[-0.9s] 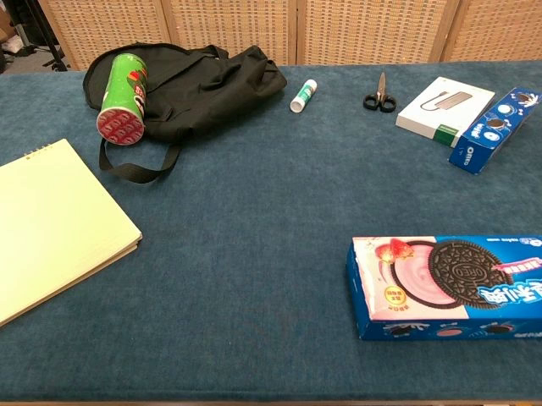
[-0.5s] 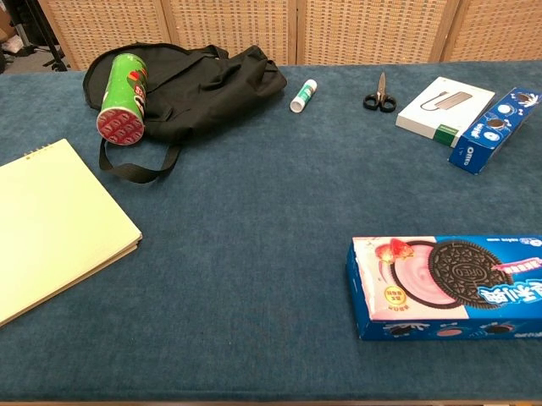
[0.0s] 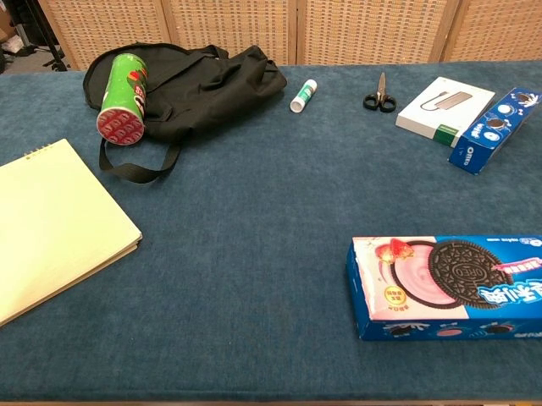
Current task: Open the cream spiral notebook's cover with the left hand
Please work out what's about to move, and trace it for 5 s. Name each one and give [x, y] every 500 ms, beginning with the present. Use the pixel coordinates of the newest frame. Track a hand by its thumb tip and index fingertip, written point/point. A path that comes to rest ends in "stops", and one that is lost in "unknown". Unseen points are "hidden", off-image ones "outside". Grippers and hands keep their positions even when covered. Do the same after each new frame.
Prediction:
cream spiral notebook: [49, 228] [49, 228] [49, 228] [49, 228] [49, 228] [50, 226] [50, 225] [53, 246] [61, 282] [70, 304] [73, 307]
left robot hand: outside [0, 211]/[0, 232] [5, 222]/[1, 265] [11, 226]/[6, 269] [19, 224]/[11, 271] [19, 226]/[3, 278] [19, 225]/[0, 281] [32, 233]/[4, 286] [47, 253]/[11, 299] [46, 269]/[14, 309] [42, 271]/[13, 308]

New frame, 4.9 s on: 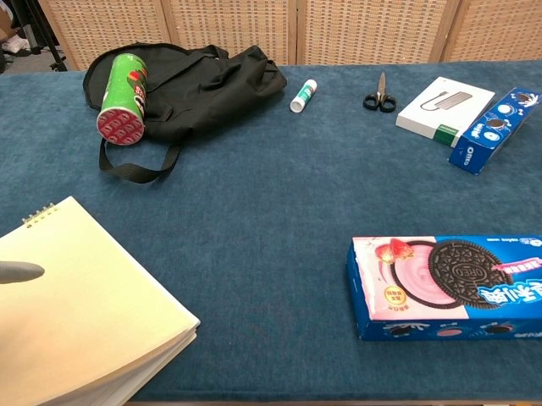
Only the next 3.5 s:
cream spiral notebook: [73, 310] [75, 295] [69, 256] [44, 232] [34, 216] [31, 217] [30, 235] [30, 235]

